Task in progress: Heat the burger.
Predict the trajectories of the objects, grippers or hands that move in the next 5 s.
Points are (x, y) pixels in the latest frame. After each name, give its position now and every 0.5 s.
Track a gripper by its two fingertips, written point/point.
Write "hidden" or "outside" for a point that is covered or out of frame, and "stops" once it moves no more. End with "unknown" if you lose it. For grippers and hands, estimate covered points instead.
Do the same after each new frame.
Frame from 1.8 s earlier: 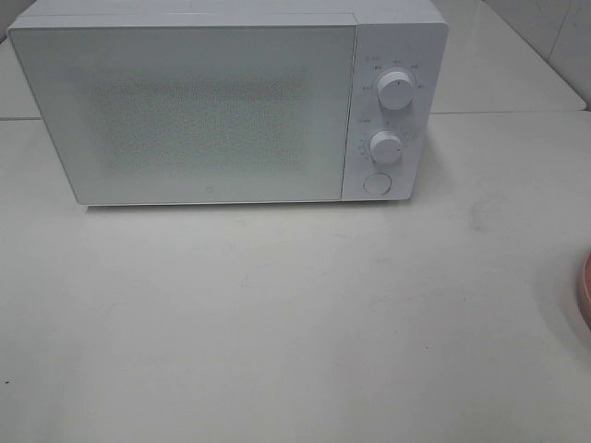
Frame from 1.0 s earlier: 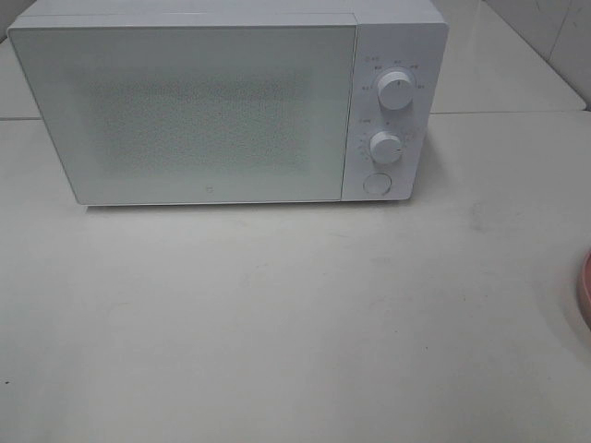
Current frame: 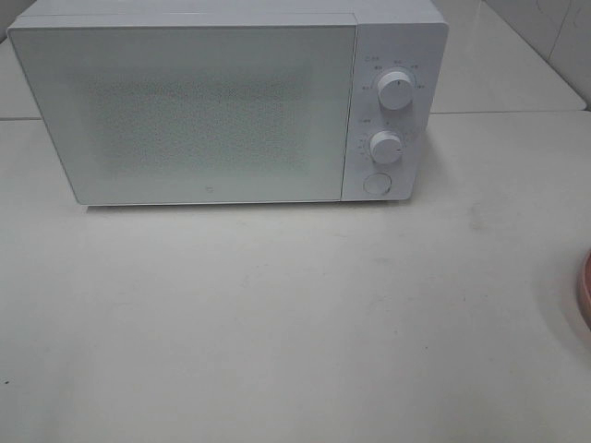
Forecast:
black robot gripper: outside outside outside outside outside (589, 157)/(589, 157) (522, 205)/(529, 205) (464, 220)/(471, 220) (450, 223)/(457, 223) (449, 223)/(455, 226) (442, 221)/(446, 225)

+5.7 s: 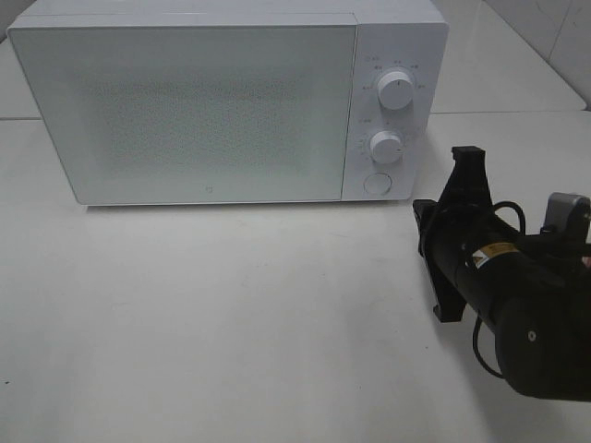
white microwave door: (196, 113) (196, 113) (196, 113) (196, 113) (193, 118) (182, 139) (170, 161) (133, 191) (124, 199) (115, 207) (111, 210)
black robot gripper: (430, 218)/(432, 222) (404, 203)/(405, 208) (387, 190)/(387, 194) (381, 184)/(382, 189) (378, 182)/(379, 186) (377, 182)/(378, 186) (375, 182)/(376, 186) (375, 182)/(376, 187) (378, 185)/(379, 189) (381, 187)/(382, 192) (387, 190)/(389, 194)

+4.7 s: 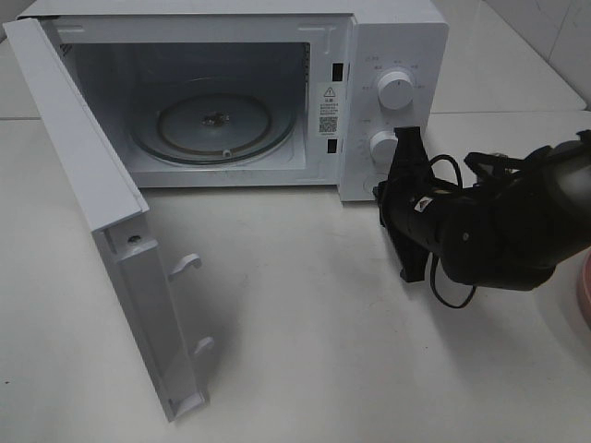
black robot gripper: (382, 188)/(383, 193) (390, 191)/(393, 195) (417, 222)/(429, 225) (453, 272)/(483, 268) (487, 306)/(535, 287) (545, 297)/(566, 276) (589, 292)/(589, 269) (589, 302)/(589, 277) (588, 315)/(589, 287) (587, 322)/(589, 296) (589, 316)/(589, 307)

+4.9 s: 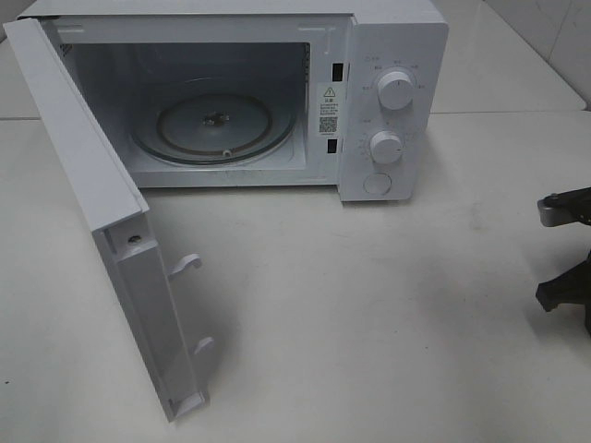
pink plate: hidden hidden (589, 291) hidden hidden (577, 254) (521, 243) (469, 239) (422, 230) (376, 227) (344, 222)
burger with lettuce: hidden hidden hidden hidden hidden hidden (526, 200) (458, 191) (400, 183) (345, 184) (311, 180)
black robot gripper: (589, 317)/(589, 307) (589, 315)/(589, 306) (589, 308)/(589, 299) (589, 295)/(589, 286) (589, 291)/(589, 281) (552, 279)/(557, 268) (511, 263)/(513, 250) (481, 252)/(483, 238) (454, 217)/(457, 199) (412, 208)/(414, 191) (386, 197)/(386, 180)

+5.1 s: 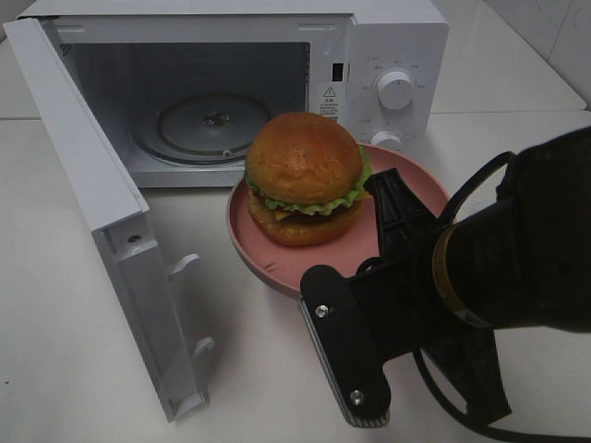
pink plate: (340, 221) (319, 208) (303, 204) (274, 181) (249, 168) (231, 161) (220, 147) (212, 132) (207, 116) (207, 109) (213, 121)
burger with lettuce: (307, 179) (287, 167) (273, 167) (247, 143) (225, 133) (210, 127) (203, 117) (192, 103) (185, 87) (186, 81) (192, 90)
black robot gripper: (382, 196)/(382, 179) (367, 169)/(367, 154) (358, 160)/(358, 145) (332, 136)/(332, 122) (298, 125)/(298, 112) (273, 117)/(273, 105) (257, 106)/(257, 94) (242, 94)/(242, 83) (233, 85)/(233, 75) (230, 83)/(230, 74) (234, 95)/(234, 83)

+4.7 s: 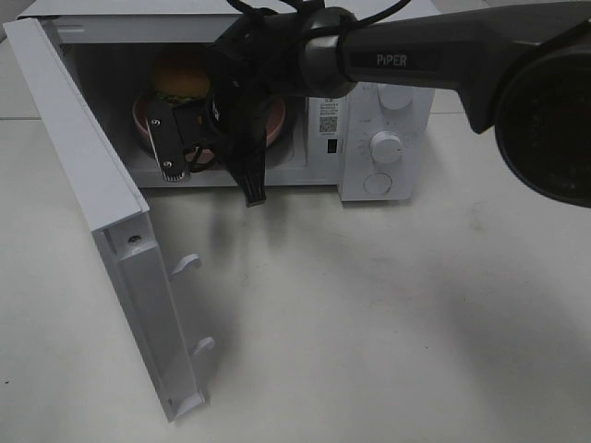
burger with lettuce: (187, 87) (197, 93) stops
black robot gripper: (232, 90)/(232, 80) (236, 100)/(236, 85) (241, 119)/(239, 70) (256, 134)/(249, 55) (297, 168)/(301, 42) (360, 192)/(369, 42) (456, 198)/(462, 65) (552, 205)/(554, 88) outside outside outside

